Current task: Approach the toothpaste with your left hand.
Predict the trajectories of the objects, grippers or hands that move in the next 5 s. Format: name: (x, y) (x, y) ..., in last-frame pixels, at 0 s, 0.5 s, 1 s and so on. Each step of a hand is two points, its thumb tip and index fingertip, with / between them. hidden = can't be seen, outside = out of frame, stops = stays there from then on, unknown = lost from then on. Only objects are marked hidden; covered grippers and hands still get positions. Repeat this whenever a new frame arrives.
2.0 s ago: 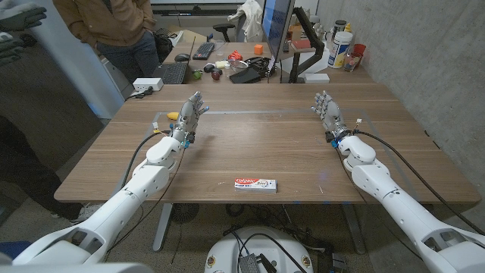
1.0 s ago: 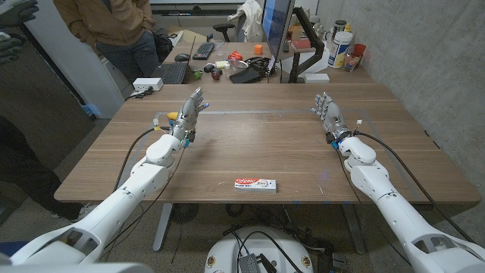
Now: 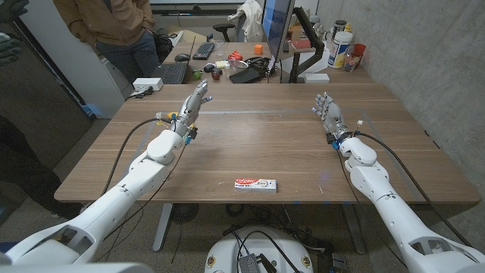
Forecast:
left robot hand: (211, 98)/(206, 81) (214, 95)/(211, 78) (217, 92)/(216, 74) (220, 89)/(220, 71) (223, 86)/(224, 68) (227, 84)/(229, 66) (233, 79)/(237, 64) (239, 76)/(243, 62) (244, 77)/(248, 62) (247, 78)/(253, 61) (251, 79)/(258, 62)

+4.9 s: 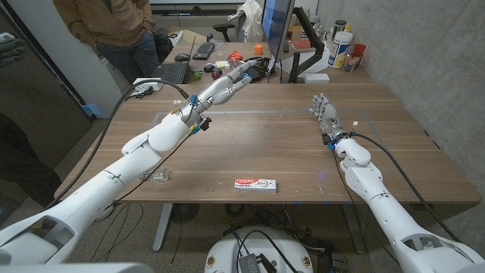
left robot hand: (250, 79)/(256, 61) (255, 81)/(261, 63) (261, 86)/(269, 67) (265, 92)/(275, 73) (269, 98)/(282, 79) (273, 104)/(286, 86) (274, 110)/(288, 93) (275, 116)/(289, 100) (275, 122)/(290, 107) (276, 128)/(290, 113) (277, 133)/(291, 119)

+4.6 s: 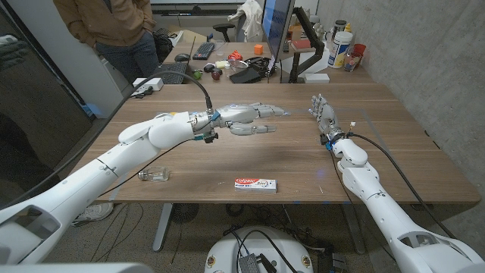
left robot hand: (277, 129)/(289, 114) (277, 134)/(291, 120) (277, 139)/(292, 126) (277, 144)/(293, 132) (276, 149)/(292, 137) (275, 152)/(291, 141) (273, 154)/(289, 145) (272, 156)/(288, 149) (271, 159)/(286, 152) (268, 161)/(285, 155) (267, 162)/(283, 157)

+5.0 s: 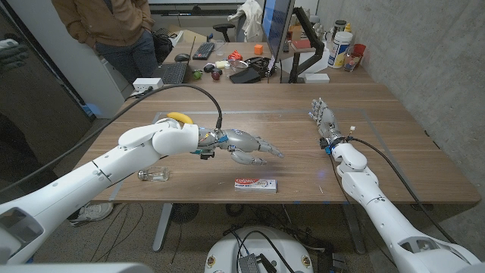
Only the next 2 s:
left robot hand: (267, 162)/(283, 157) (265, 163)/(282, 159) (265, 166)/(281, 162) (264, 168)/(280, 165) (264, 171)/(279, 168)

